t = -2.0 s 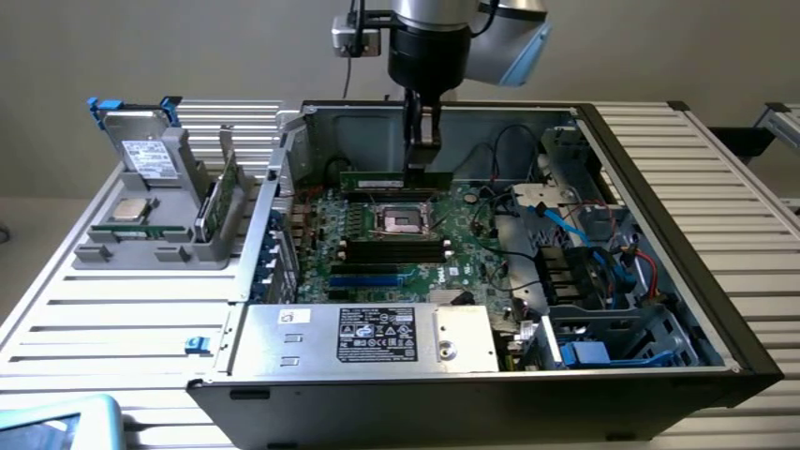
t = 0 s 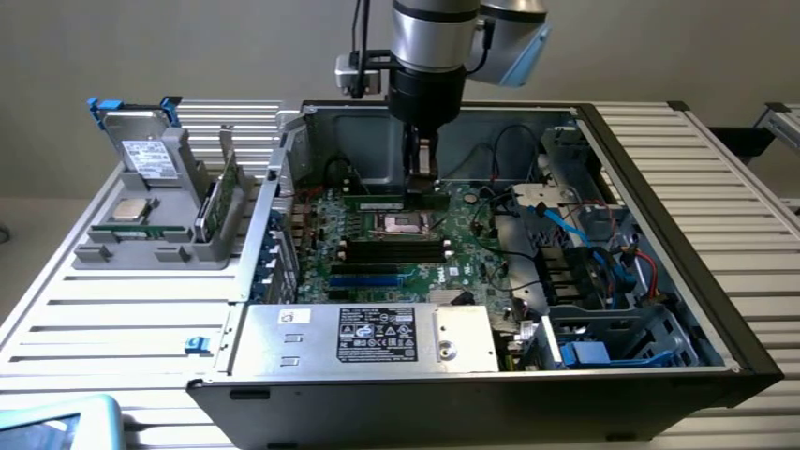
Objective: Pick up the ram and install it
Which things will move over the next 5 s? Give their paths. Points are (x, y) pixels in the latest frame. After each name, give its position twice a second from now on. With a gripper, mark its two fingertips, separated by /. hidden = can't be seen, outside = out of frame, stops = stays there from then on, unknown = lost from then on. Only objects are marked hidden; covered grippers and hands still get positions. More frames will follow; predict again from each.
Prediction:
green RAM stick: (396, 202) (396, 206) (396, 210) (396, 214) (396, 217) (396, 217) (396, 218) (396, 220) (397, 222) stops
gripper: (411, 200)/(412, 202) (411, 205)/(411, 207) (411, 210)/(411, 212) (411, 214)/(411, 216) (411, 214)/(411, 216) (411, 214)/(411, 216) (411, 215)/(411, 217) (411, 216)/(411, 218) (411, 218)/(411, 220) stops

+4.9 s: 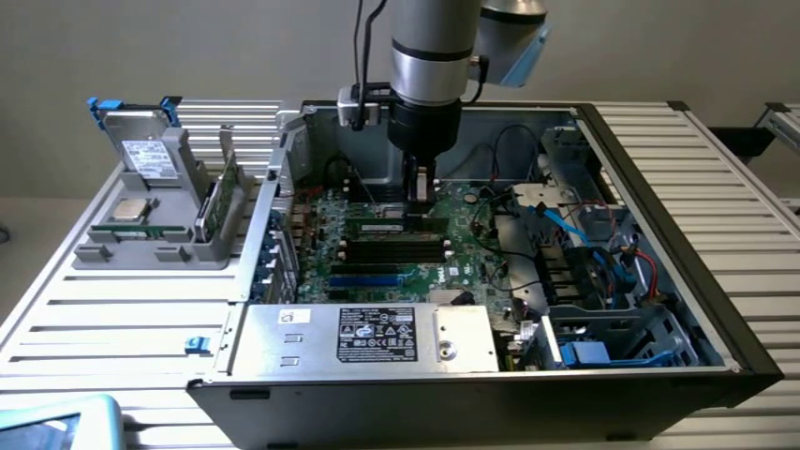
green RAM stick: (398, 226) (398, 230) (399, 233) (400, 235) (400, 237) (399, 238) stops
gripper: (411, 222)/(411, 224) (411, 225)/(412, 227) (412, 228)/(412, 230) (414, 231)/(414, 233) (414, 233)/(414, 235) (413, 234)/(413, 235) stops

